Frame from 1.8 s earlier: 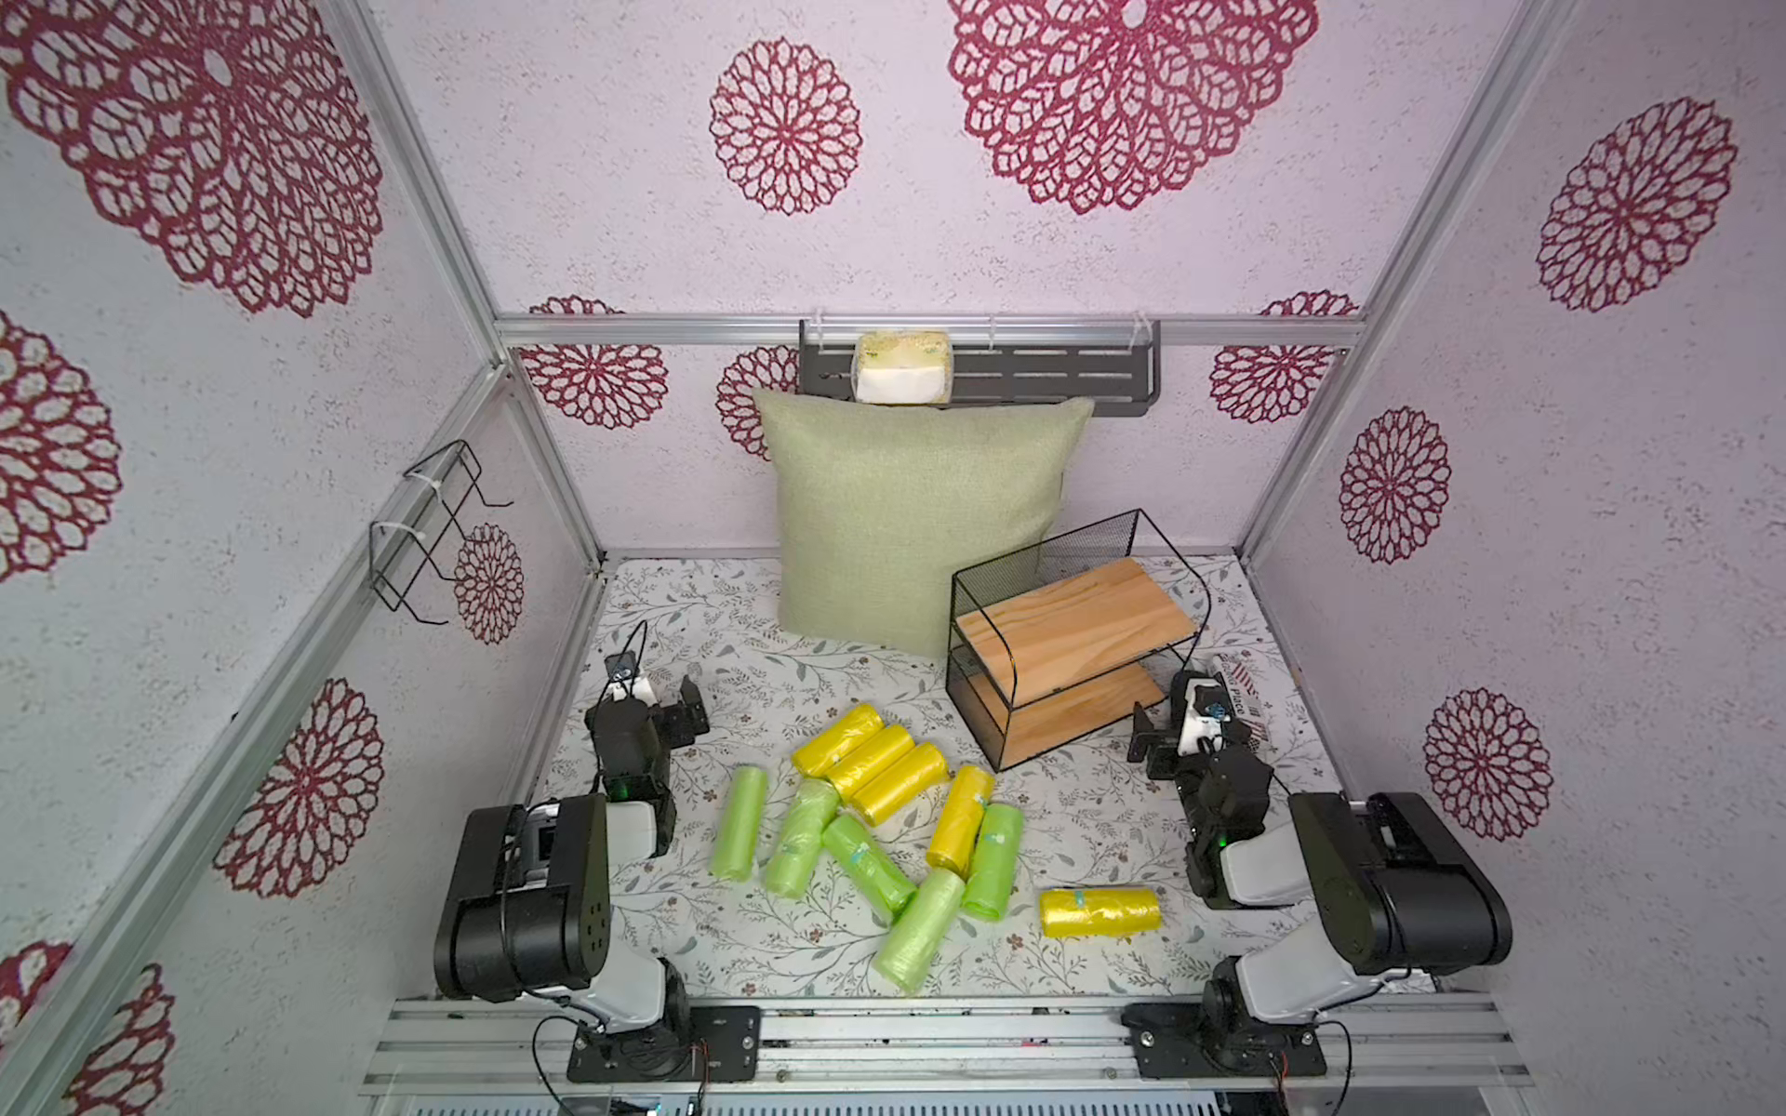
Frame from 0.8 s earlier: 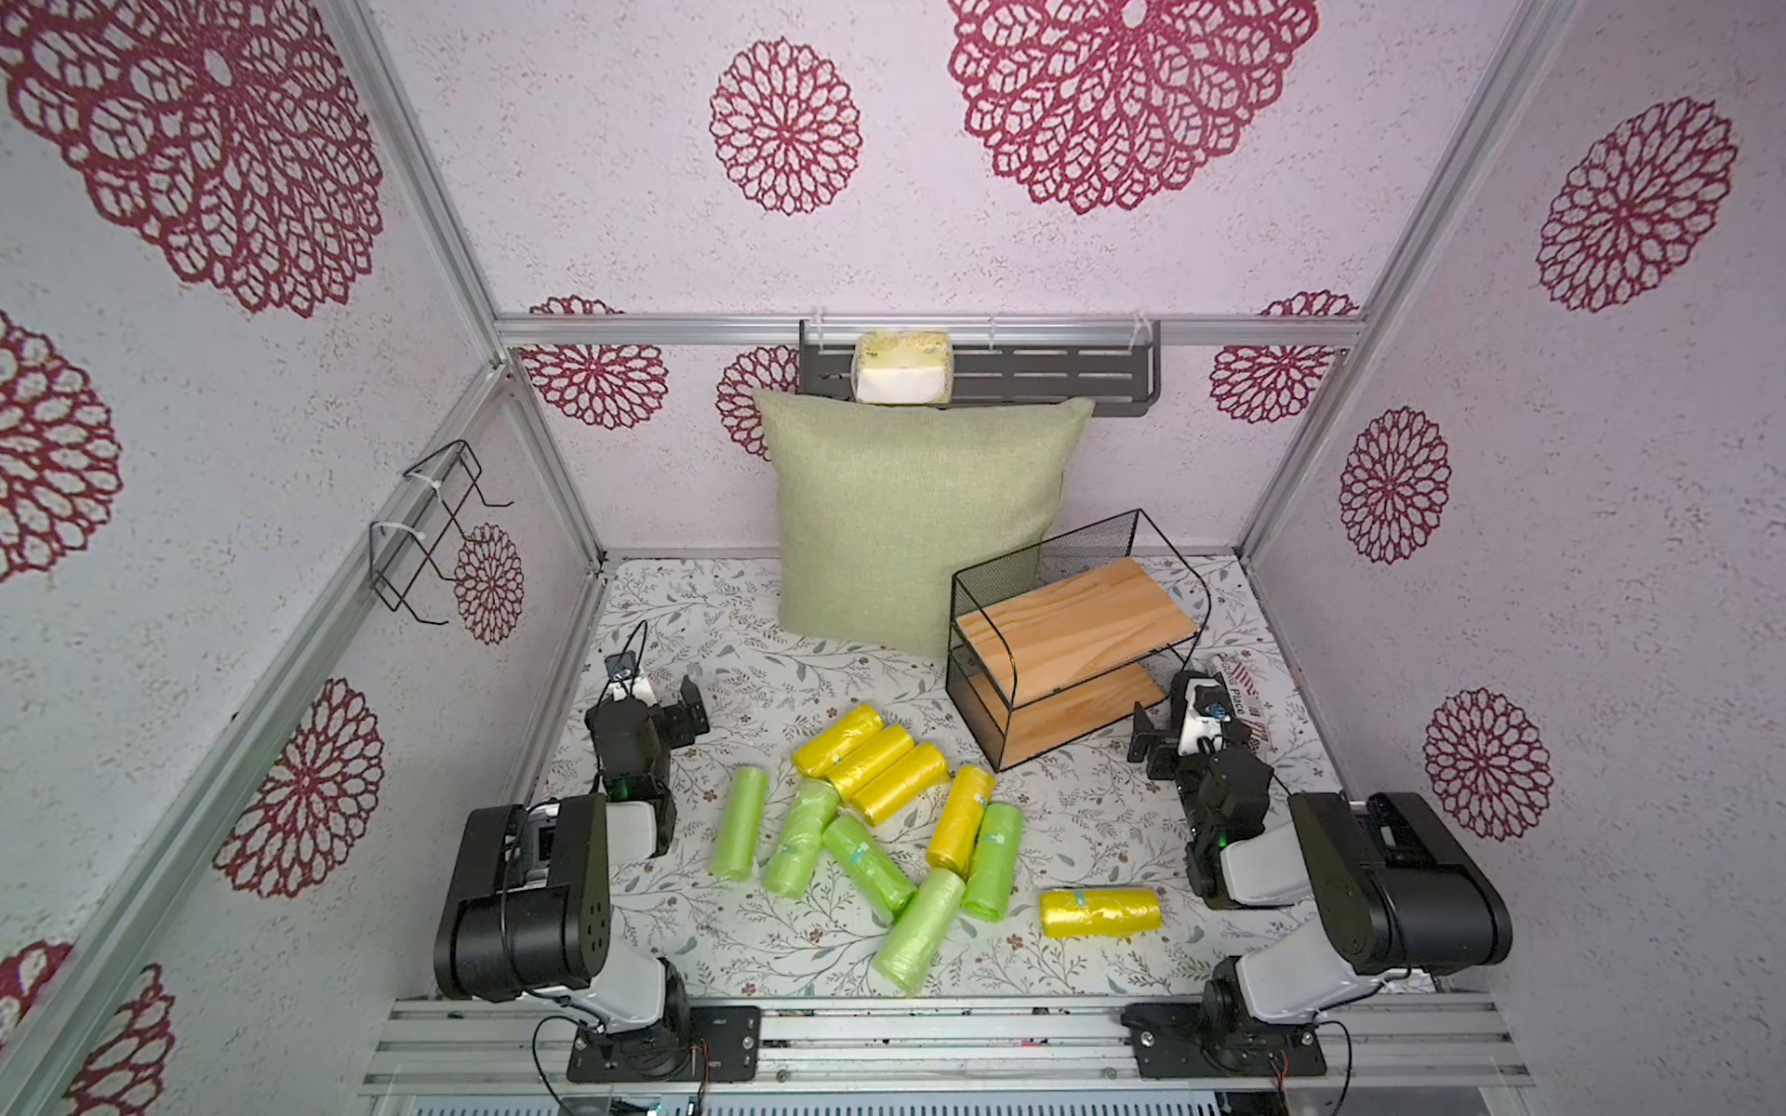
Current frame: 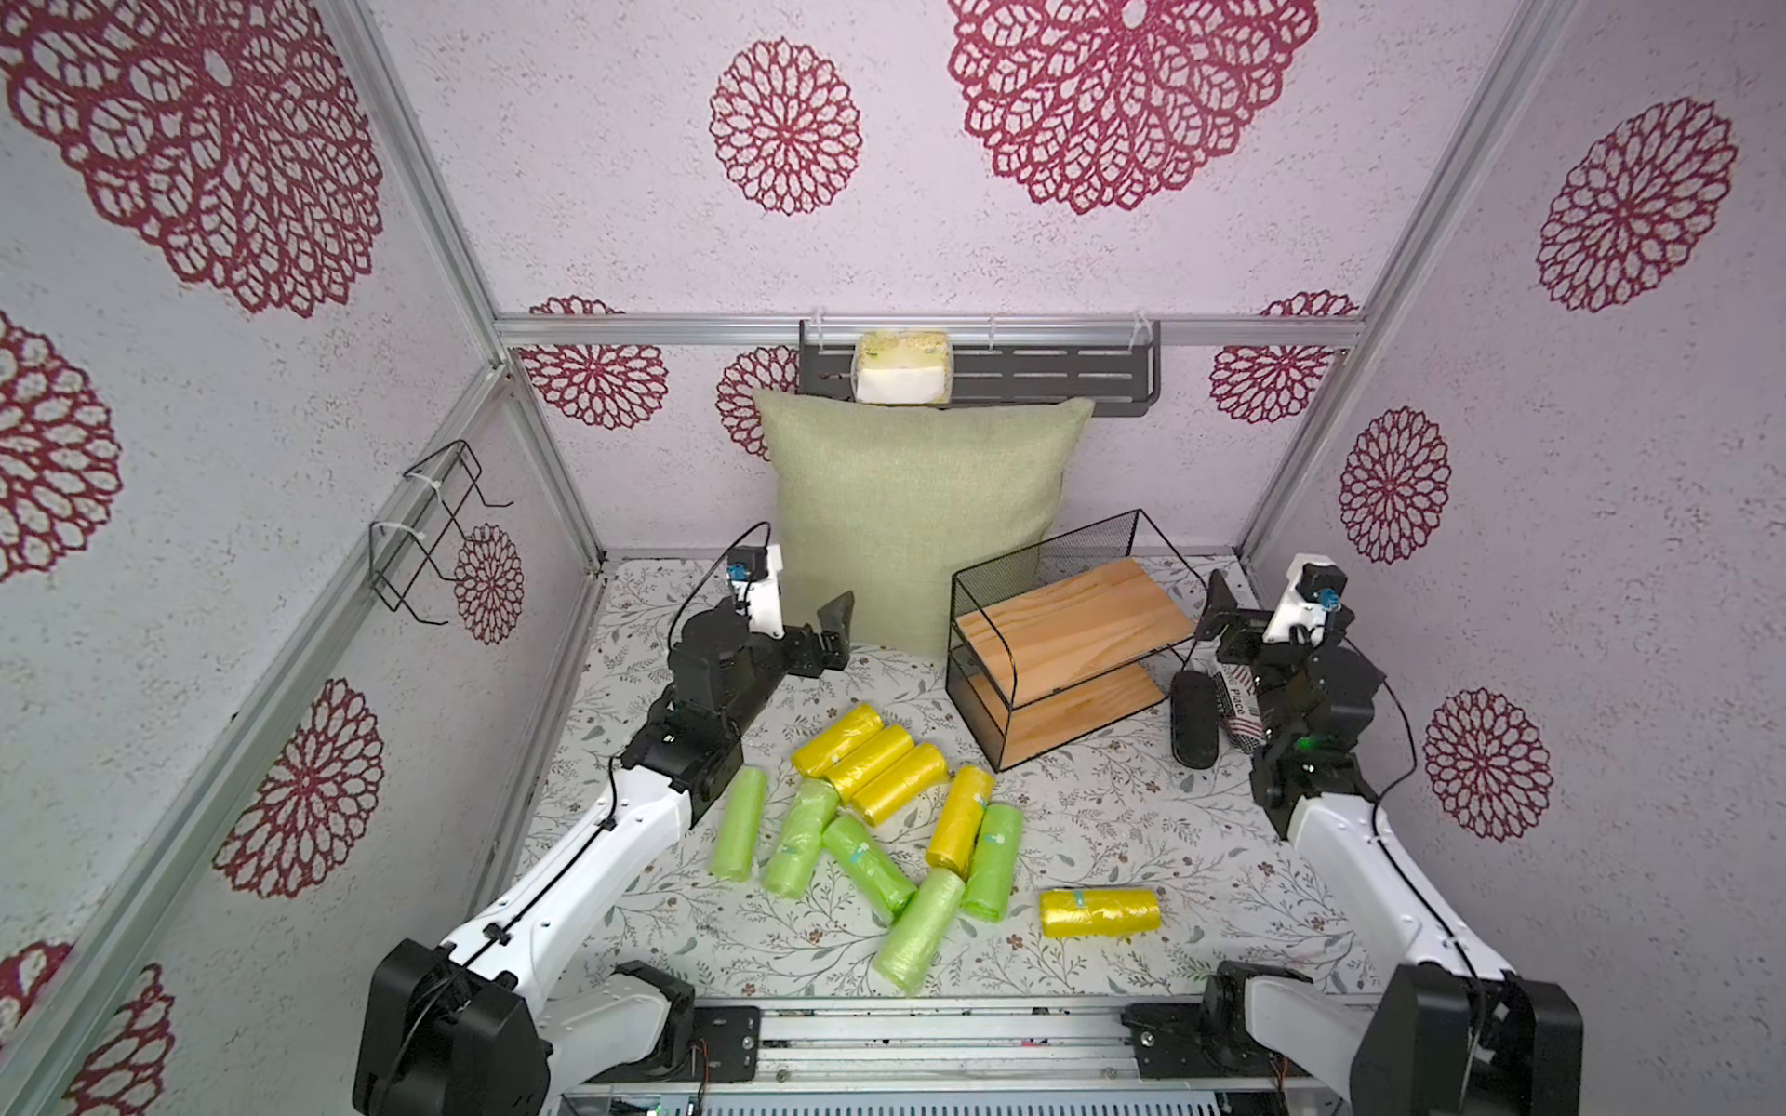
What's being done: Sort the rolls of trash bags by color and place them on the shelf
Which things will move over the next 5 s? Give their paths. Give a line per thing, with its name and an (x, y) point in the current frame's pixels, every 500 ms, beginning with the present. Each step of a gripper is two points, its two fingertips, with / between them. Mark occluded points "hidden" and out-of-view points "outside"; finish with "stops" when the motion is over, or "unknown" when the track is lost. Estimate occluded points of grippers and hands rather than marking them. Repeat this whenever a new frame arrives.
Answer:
yellow trash bag roll: (837, 739) (837, 739) (837, 739) (837, 739) (837, 739) (837, 739) (837, 739) (836, 738) (823, 694) (859, 630) (886, 606)
robot's left gripper: (775, 589)/(848, 596) (883, 623)/(948, 644) (897, 639)/(963, 664) (892, 644)/(958, 668) (875, 698)/(937, 721) (806, 723)/(864, 733) (828, 707)/(877, 724) (827, 724)/(866, 738) (814, 697)/(842, 702) (837, 586)/(861, 578) (871, 595)/(890, 585)
robot's right gripper: (1215, 574)/(1300, 581) (1184, 577)/(1240, 576) (1206, 588)/(1226, 587) (1216, 605)/(1233, 606) (1162, 637)/(1199, 640) (1066, 720)/(1108, 716) (1064, 727)/(1109, 723) (1063, 730)/(1107, 725) (1059, 717)/(1103, 711) (931, 687)/(976, 657) (899, 664)/(931, 629)

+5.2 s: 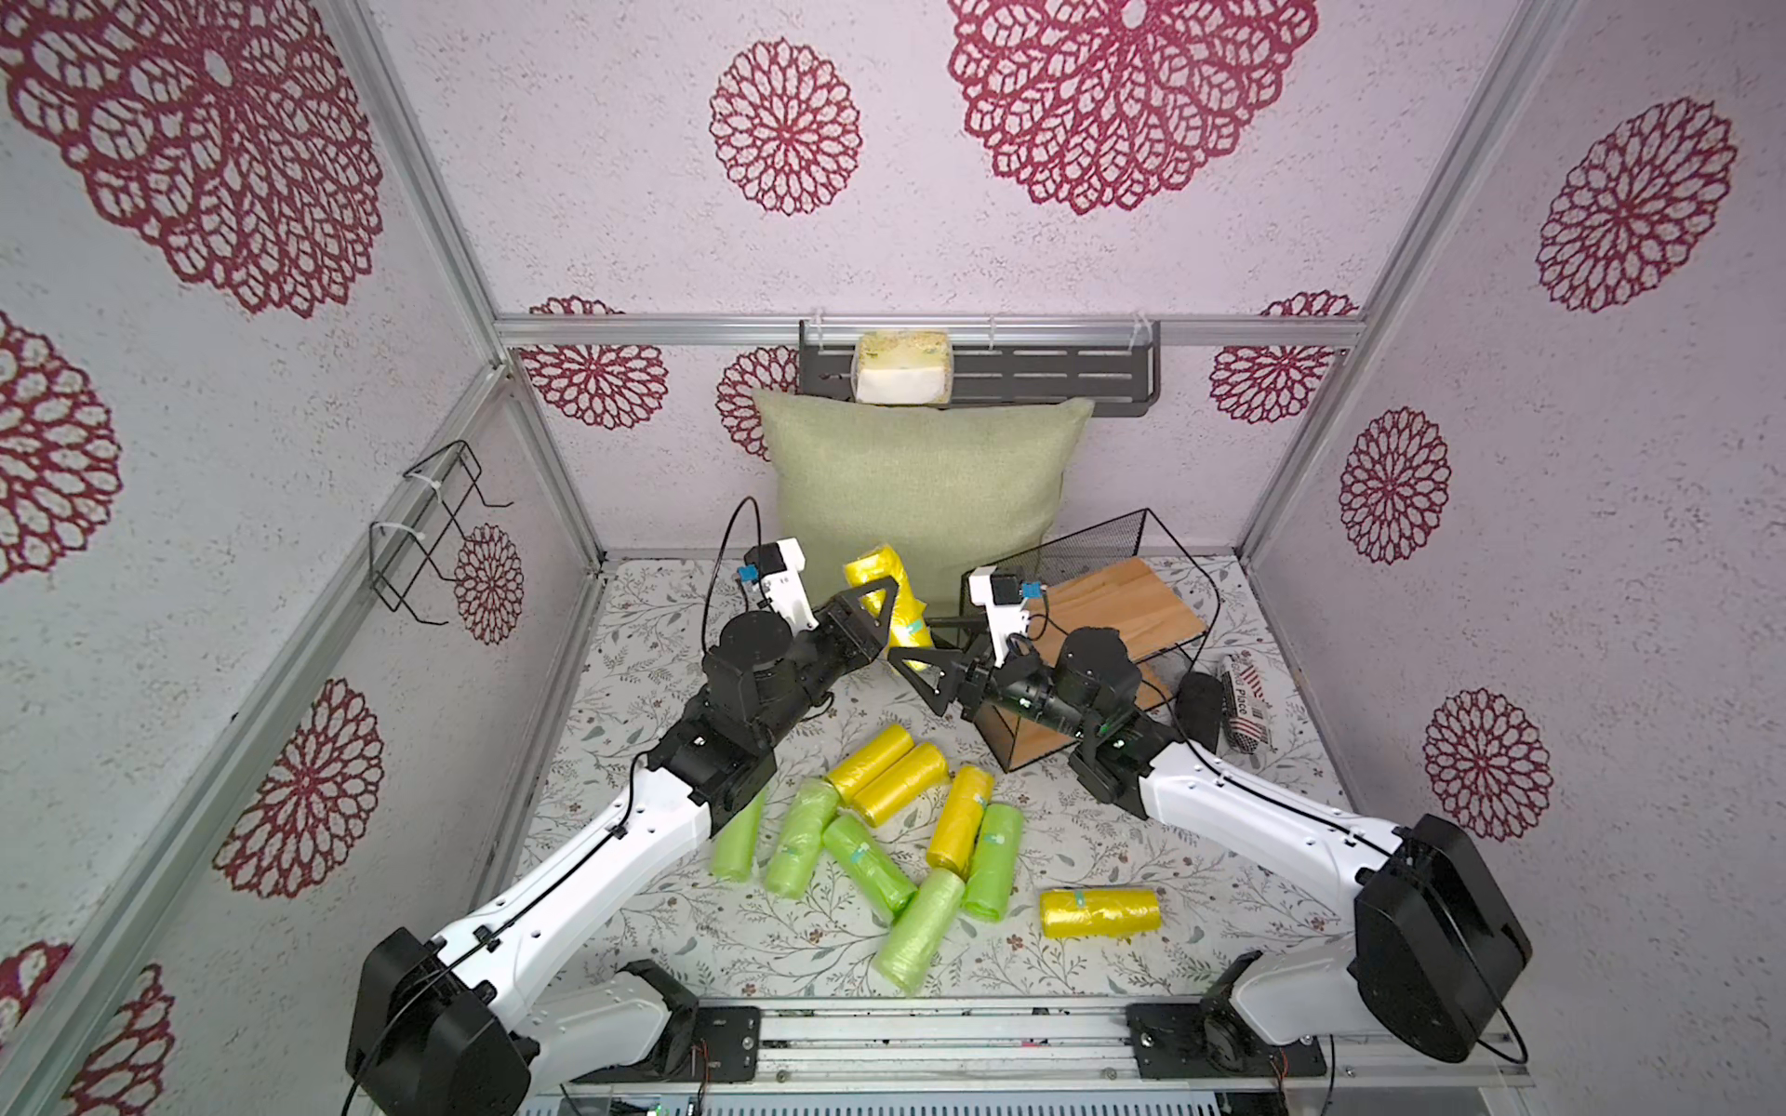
yellow trash bag roll: (890, 605) (944, 596) (1086, 571) (1162, 571) (1155, 589) (1158, 588) (1163, 586) (1177, 586) stops
yellow trash bag roll: (868, 759) (868, 759) (868, 759) (868, 759) (868, 759) (868, 759) (868, 759) (868, 759) (868, 759) (859, 740) (849, 719)
robot's left gripper: (877, 593)/(894, 583) (862, 598)/(905, 580) (833, 583)/(900, 584) (838, 604)/(906, 609) (843, 609)/(910, 614) (844, 611)/(911, 615) (843, 611)/(911, 617) (828, 654)/(892, 658) (839, 742)/(893, 756) (864, 740)/(905, 755) (863, 735)/(892, 744)
robot's right gripper: (891, 652)/(918, 623) (919, 643)/(935, 629) (1131, 582)/(1158, 578) (1168, 611)/(1199, 602) (1164, 615)/(1191, 600) (1165, 616)/(1196, 596) (1165, 602)/(1205, 577) (1105, 592)/(1156, 565) (1068, 653)/(1120, 627) (1062, 670)/(1113, 645) (1062, 667)/(1113, 643)

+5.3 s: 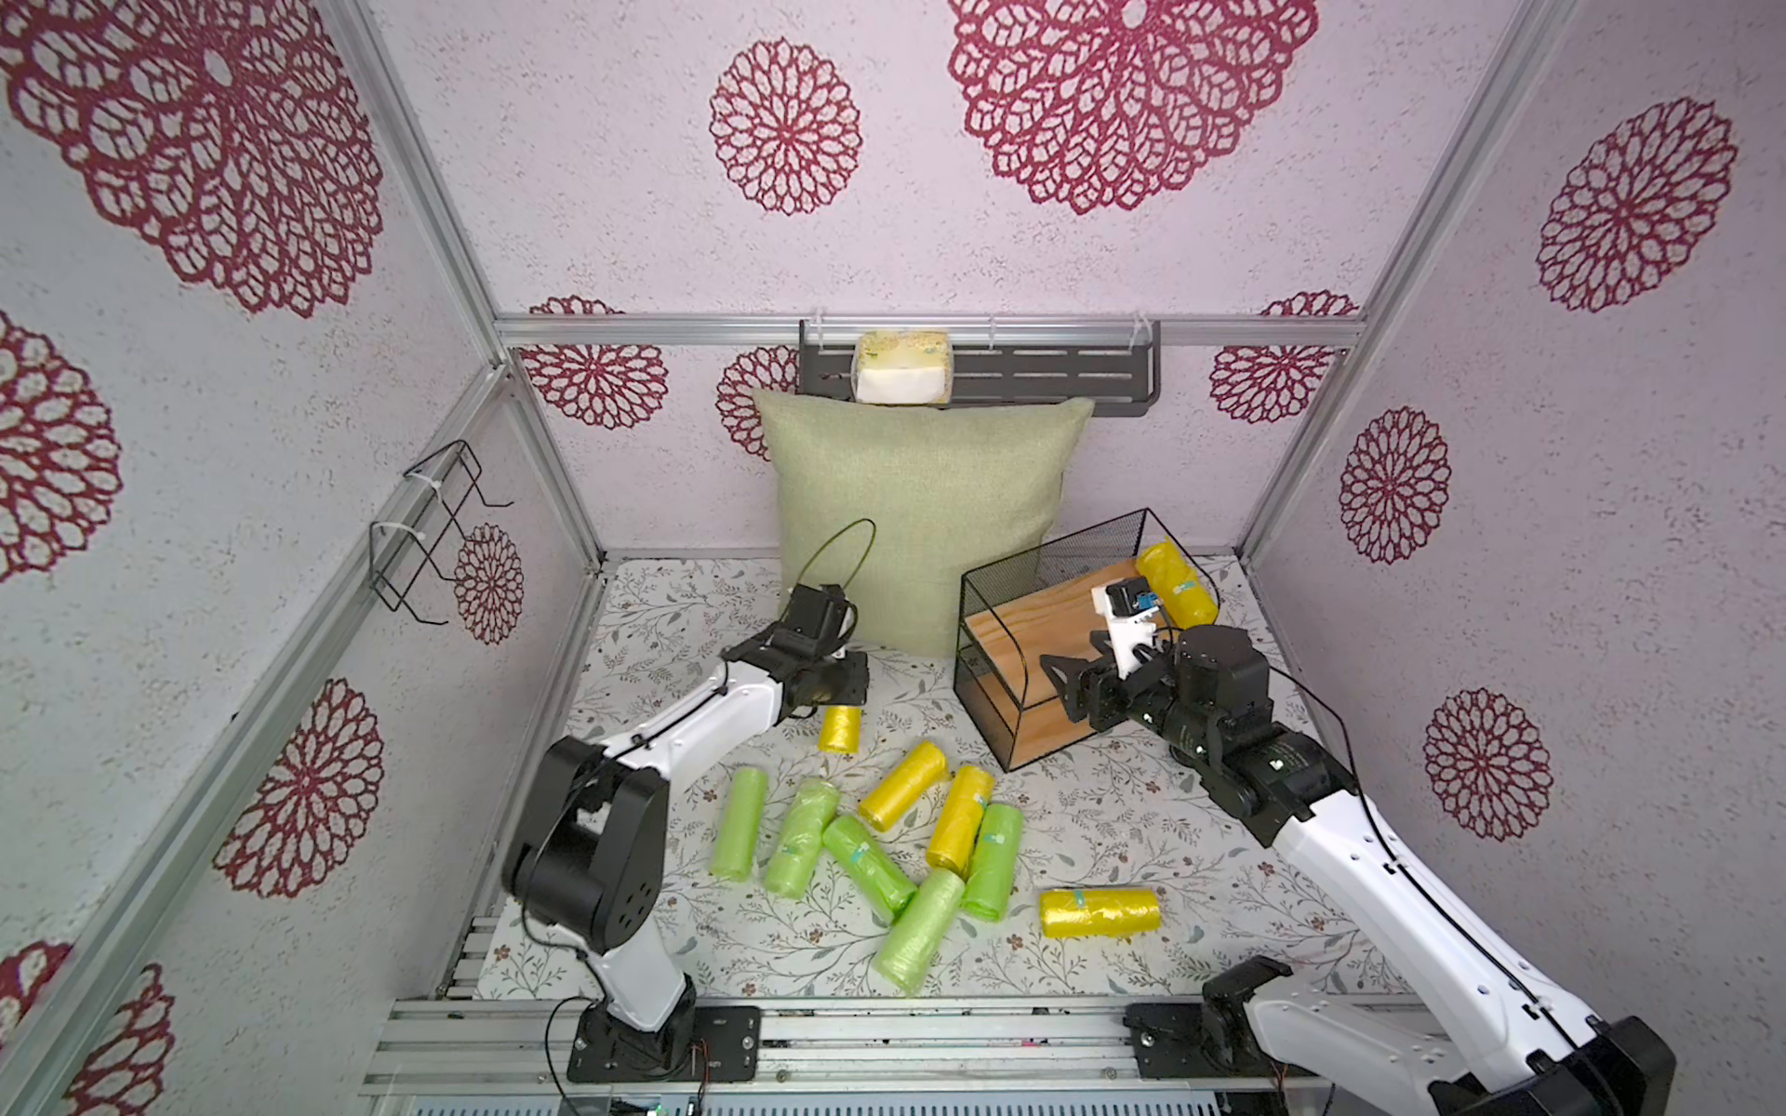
yellow trash bag roll: (843, 706) (870, 619) (886, 623) (914, 619) (1012, 594) (1129, 576) (1138, 597) stops
robot's left gripper: (841, 680)/(870, 680) (857, 589)/(879, 578) (875, 593)/(893, 582) (871, 597)/(892, 582) (834, 593)/(884, 584) (828, 610)/(885, 608) (826, 613)/(885, 611) (826, 615)/(885, 614) (825, 624)/(884, 622) (854, 722)/(910, 734) (888, 760)/(937, 779)
robot's right gripper: (1041, 661)/(1089, 638) (926, 676)/(966, 645) (901, 665)/(925, 641) (895, 660)/(906, 648) (1039, 604)/(1056, 594) (1137, 612)/(1161, 604) (1142, 626)/(1167, 616) (1141, 620)/(1176, 605) (1134, 614)/(1175, 596) (1102, 605)/(1153, 585) (1087, 636)/(1135, 616)

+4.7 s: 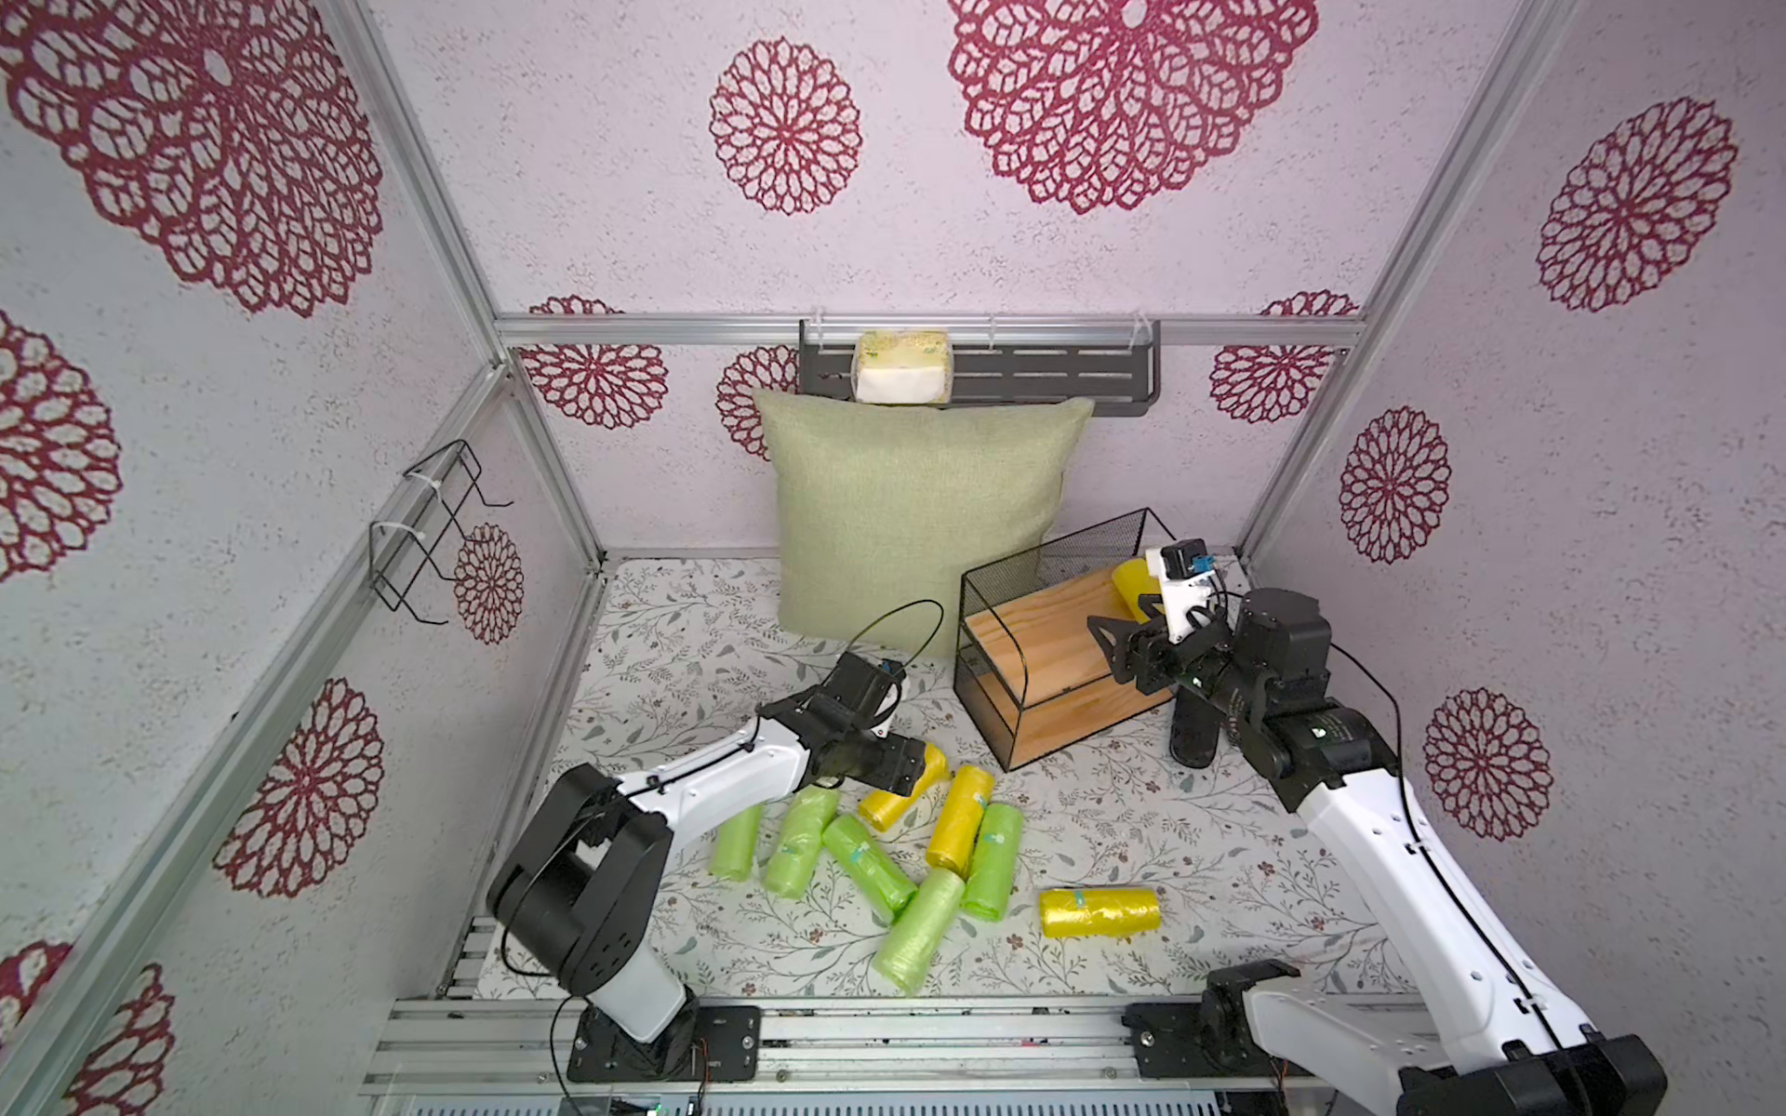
yellow trash bag roll: (901, 784) (901, 787) (896, 768) (891, 658) (897, 632) (923, 623) (1007, 604) (1110, 582) (1108, 601) stops
robot's left gripper: (871, 754)/(925, 772) (895, 765)/(937, 781) (893, 747)/(919, 753) (882, 624)/(905, 620) (889, 609)/(907, 602) (889, 604)/(912, 595) (856, 607)/(915, 606) (852, 632)/(918, 638) (855, 636)/(922, 643) (855, 639)/(922, 646) (872, 684)/(932, 695)
robot's right gripper: (1090, 621)/(1140, 600) (1086, 639)/(1134, 619) (1082, 644)/(1129, 627) (969, 658)/(1004, 625) (907, 678)/(927, 648) (905, 669)/(914, 654) (1040, 621)/(1061, 612) (1111, 622)/(1141, 613) (1113, 632)/(1142, 621) (1110, 639)/(1146, 622) (1106, 615)/(1157, 594)

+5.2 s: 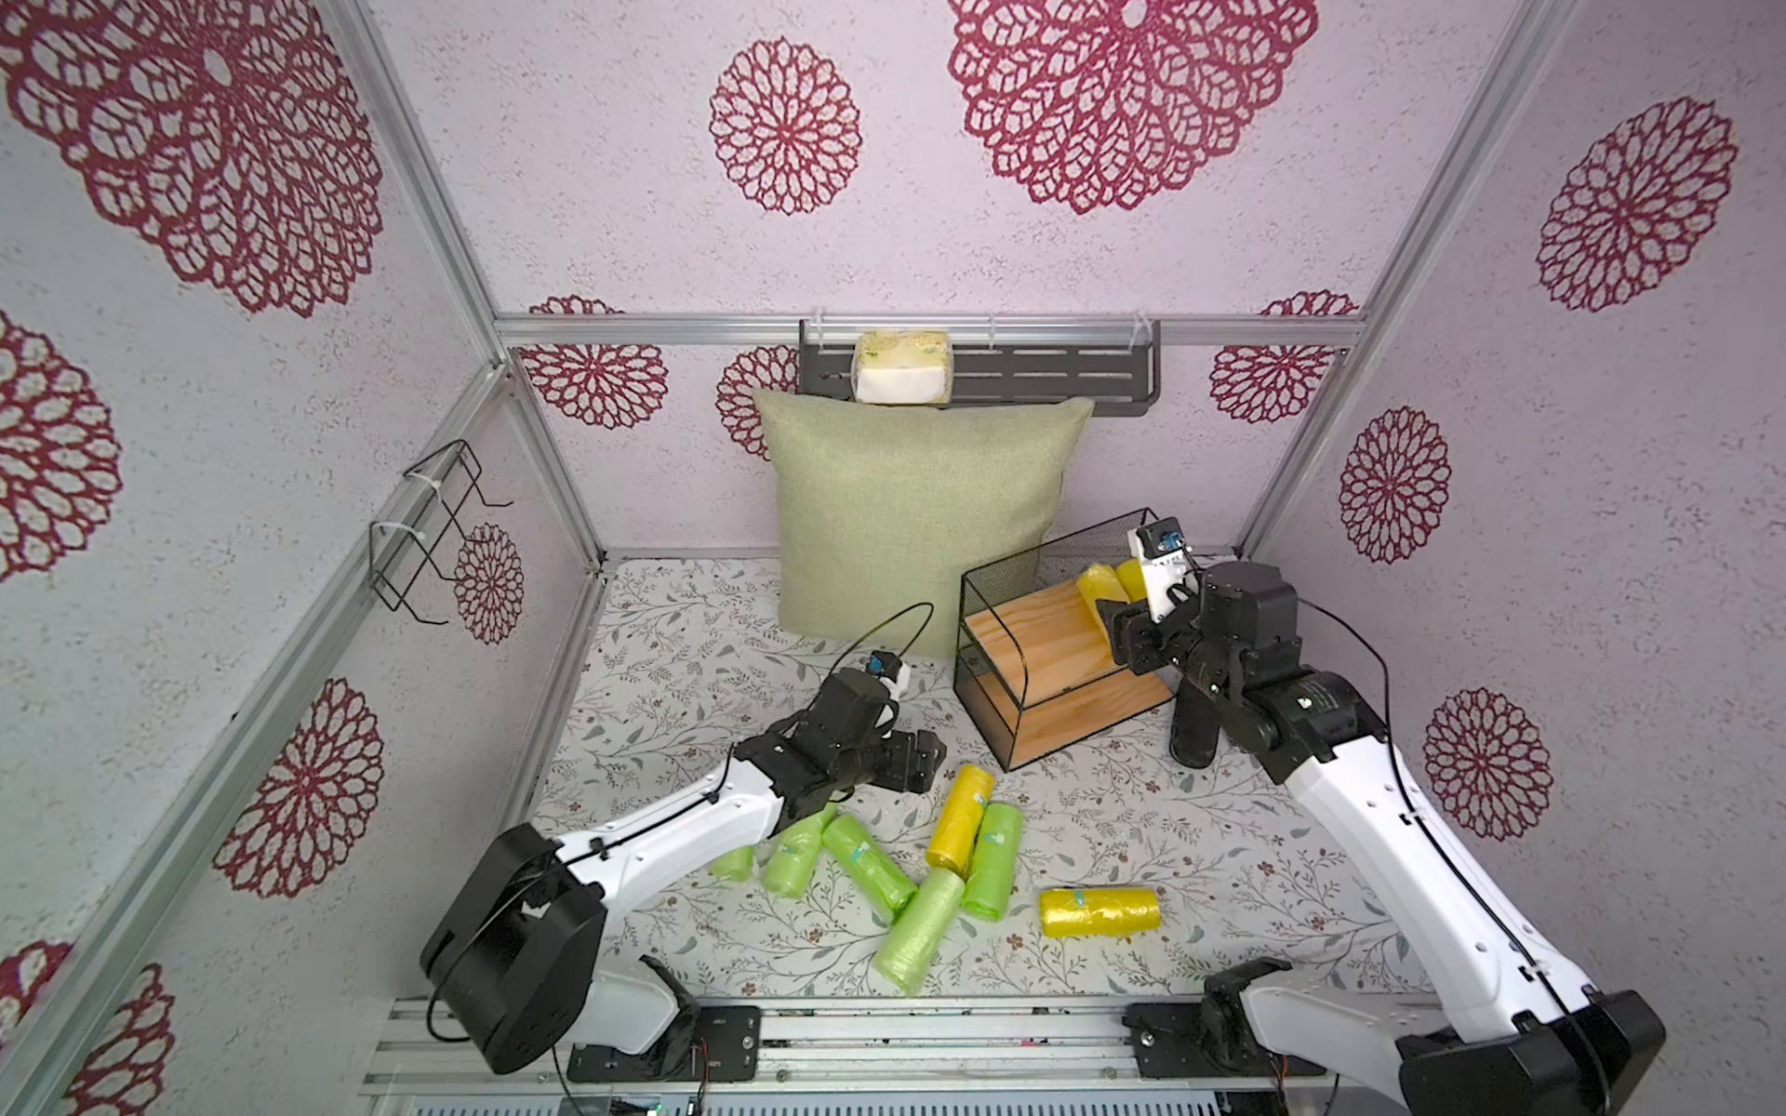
yellow trash bag roll: (960, 817) (960, 817) (960, 817) (939, 786) (890, 689) (890, 669) (890, 649) (890, 647) (1019, 606) (1084, 591) (1073, 612)
robot's left gripper: (891, 742)/(947, 755) (937, 789)/(987, 793) (956, 793)/(997, 794) (946, 782)/(972, 781) (874, 657)/(898, 649) (860, 607)/(880, 597) (868, 609)/(886, 599) (867, 609)/(887, 600) (827, 622)/(882, 614) (839, 641)/(902, 641) (843, 643)/(905, 644)
robot's right gripper: (1098, 605)/(1154, 585) (1076, 622)/(1128, 601) (1072, 627)/(1125, 607) (1073, 628)/(1125, 609) (1023, 622)/(1070, 599) (919, 665)/(951, 636) (884, 679)/(909, 651) (887, 671)/(899, 658) (1005, 637)/(1023, 627) (1094, 609)/(1122, 601) (1061, 638)/(1090, 623)

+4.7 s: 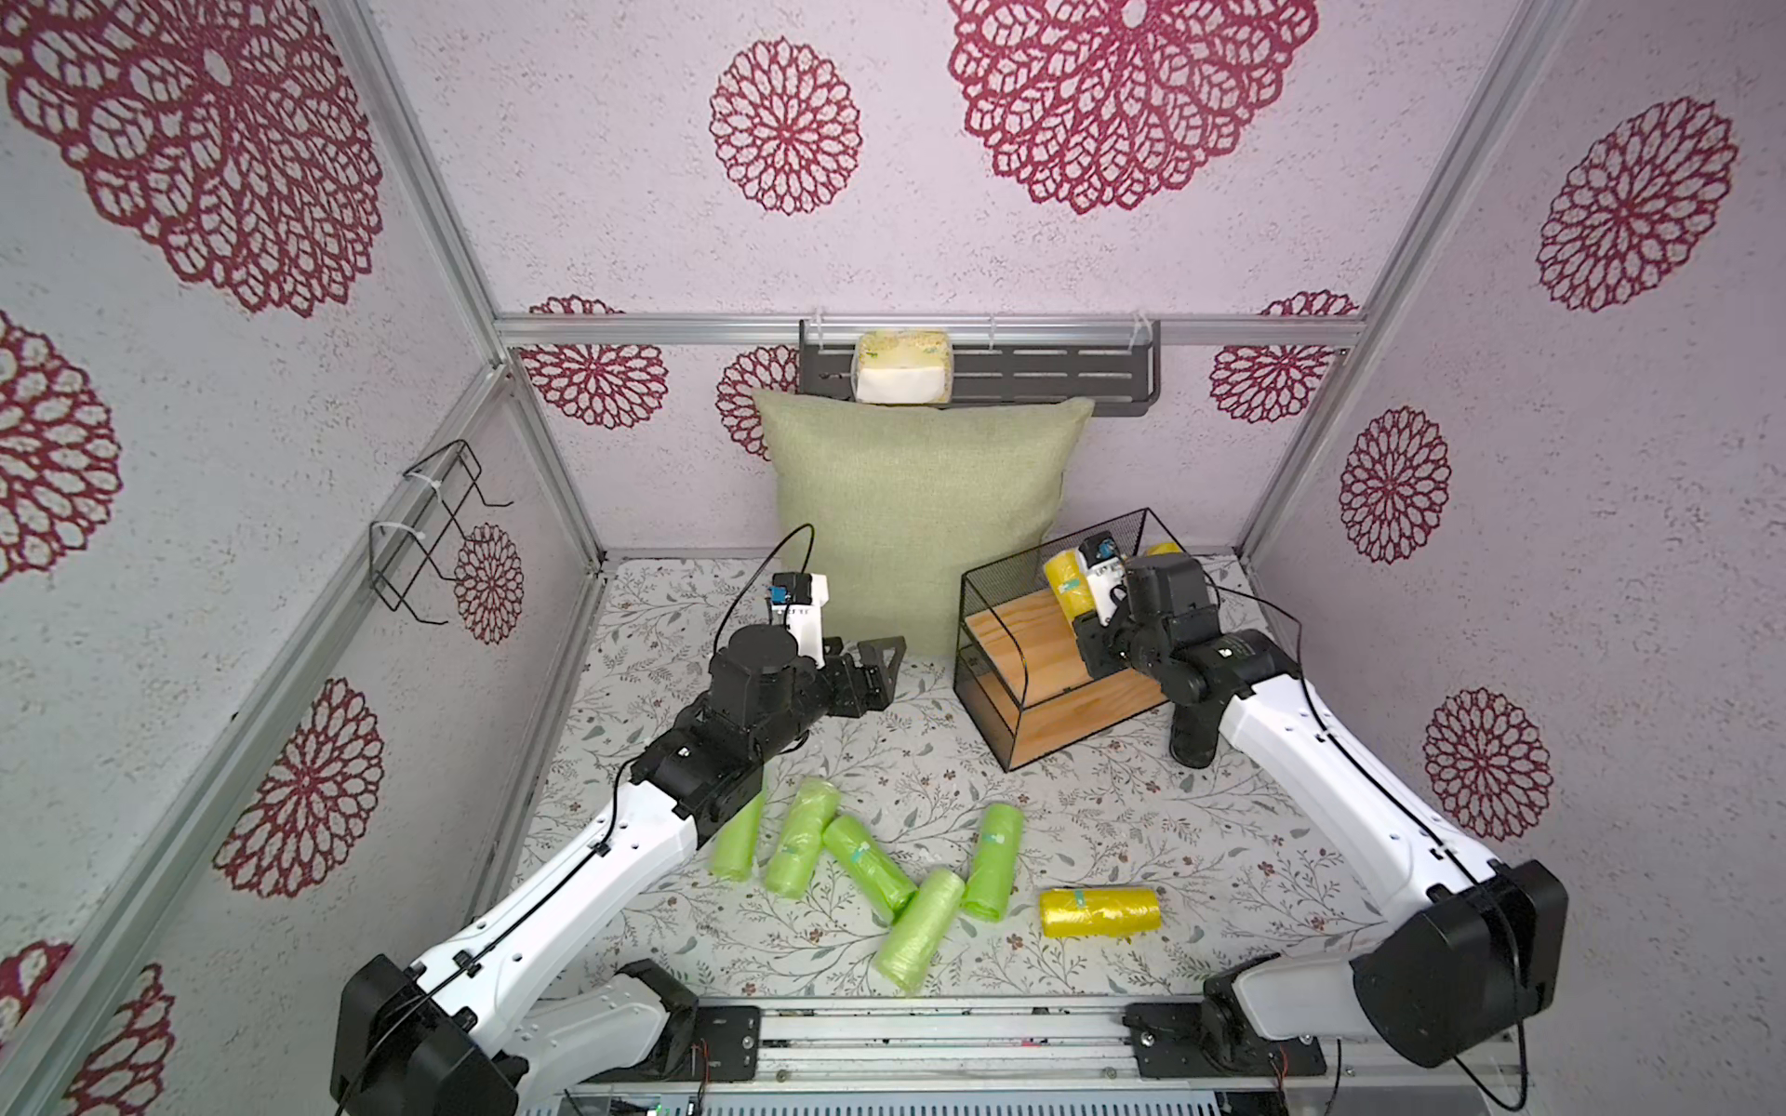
yellow trash bag roll: (1099, 910) (1099, 910) (1099, 910) (1099, 910) (1099, 910) (1099, 910) (1072, 814) (1013, 659) (1007, 624) (1010, 617) (1062, 598)
robot's left gripper: (842, 643)/(904, 644) (843, 644)/(905, 645) (847, 647)/(908, 650) (952, 736)/(999, 781) (1041, 862)/(1052, 933) (1060, 902)/(1064, 951) (1031, 846)/(1043, 877) (995, 683)/(1019, 700) (1009, 662)/(1029, 678) (1002, 658)/(1031, 683) (941, 659)/(994, 694)
robot's right gripper: (1077, 626)/(1104, 615) (1064, 641)/(1095, 624) (1064, 636)/(1107, 612) (1078, 640)/(1134, 618) (1110, 660)/(1163, 651) (1122, 653)/(1177, 645) (1124, 650)/(1180, 643) (1075, 629)/(1112, 607) (995, 644)/(1010, 614) (992, 631)/(997, 614) (1051, 605)/(1070, 597)

